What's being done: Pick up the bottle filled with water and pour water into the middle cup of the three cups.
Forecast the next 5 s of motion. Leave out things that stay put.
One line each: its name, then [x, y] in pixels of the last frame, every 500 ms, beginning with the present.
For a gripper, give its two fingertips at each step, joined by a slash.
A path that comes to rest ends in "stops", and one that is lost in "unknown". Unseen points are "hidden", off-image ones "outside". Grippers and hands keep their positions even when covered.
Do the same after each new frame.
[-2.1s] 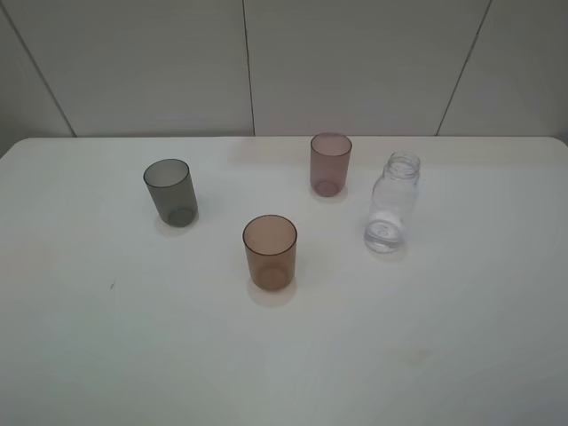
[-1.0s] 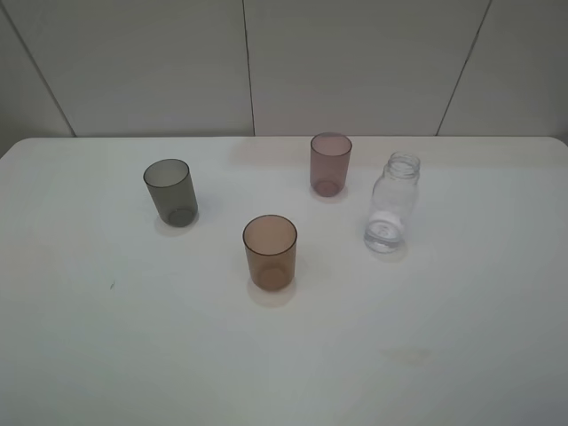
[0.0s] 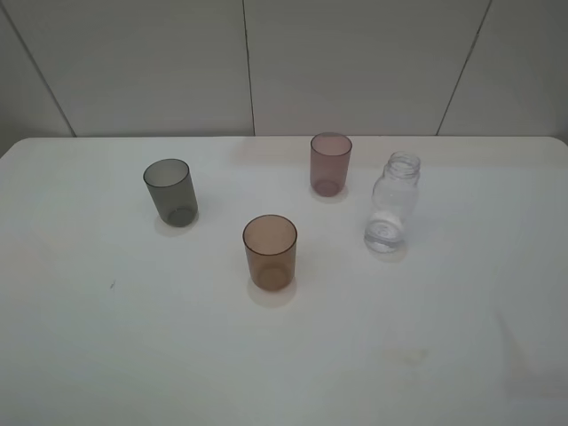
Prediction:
clear plastic bottle: [392, 202] [392, 202] [392, 202] [392, 202] [392, 202] [392, 202] [392, 202] [392, 202] [393, 202] [395, 201] [398, 192]
black robot gripper: outside [465, 77]/[555, 41] [444, 141]/[530, 125] [412, 193]/[486, 175] [385, 210]/[453, 190] [375, 211]/[439, 194] [369, 210]/[431, 197] [365, 204]/[425, 193] [360, 204]/[413, 193] [365, 201]/[404, 193] [366, 194]/[406, 185]

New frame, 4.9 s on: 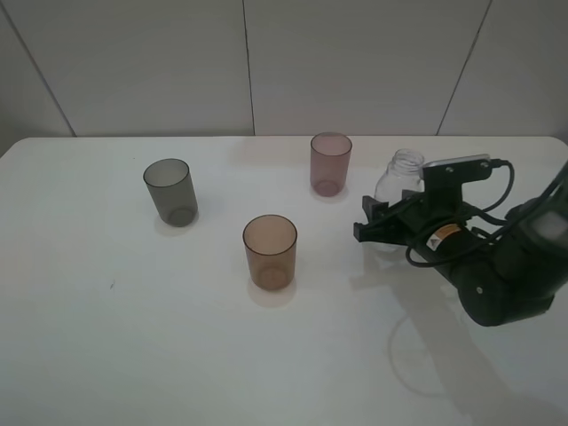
clear plastic bottle: [395, 201] [406, 167] [407, 165] [389, 176] [368, 189] [355, 198] [347, 204] [343, 209] [347, 205] [339, 187] [339, 184]
black robot gripper: [365, 201]/[404, 193] [371, 171]/[414, 160] [369, 179]/[413, 153] [358, 196]/[394, 157] [345, 216]/[372, 164] [337, 229]/[354, 167] [333, 238]/[340, 167] [332, 245]/[332, 169] [337, 241]/[336, 167] [329, 222]/[325, 147] [336, 220]/[317, 153]

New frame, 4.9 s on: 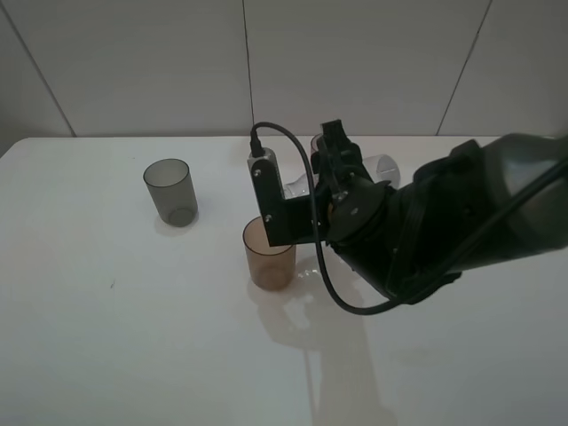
clear plastic bottle: [339, 185] [338, 182] [335, 173] [334, 167] [335, 166] [335, 165] [335, 164] [335, 164] [335, 164] [332, 166] [324, 171]
black robot gripper: [335, 220]/[318, 153] [337, 216]/[313, 153] [336, 208]/[307, 146] [337, 201]/[303, 142] [339, 200]/[302, 143] [340, 199]/[300, 145] [341, 198]/[300, 146] [342, 198]/[299, 146] [342, 198]/[299, 146] [340, 199]/[297, 148] [332, 204]/[288, 154]

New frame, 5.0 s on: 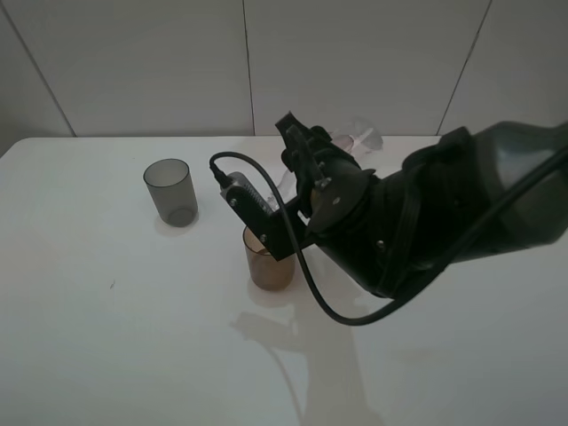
clear plastic bottle: [323, 171] [333, 158] [353, 175] [369, 173] [382, 184] [381, 193] [377, 198] [374, 202] stops
black robot gripper: [331, 204]/[288, 154] [334, 194]/[300, 133] [329, 201]/[357, 149] [335, 187]/[372, 163] [348, 187]/[388, 179] [350, 195]/[389, 185] [348, 163]/[397, 151] [346, 130]/[406, 116] [366, 100]/[433, 91] outside outside

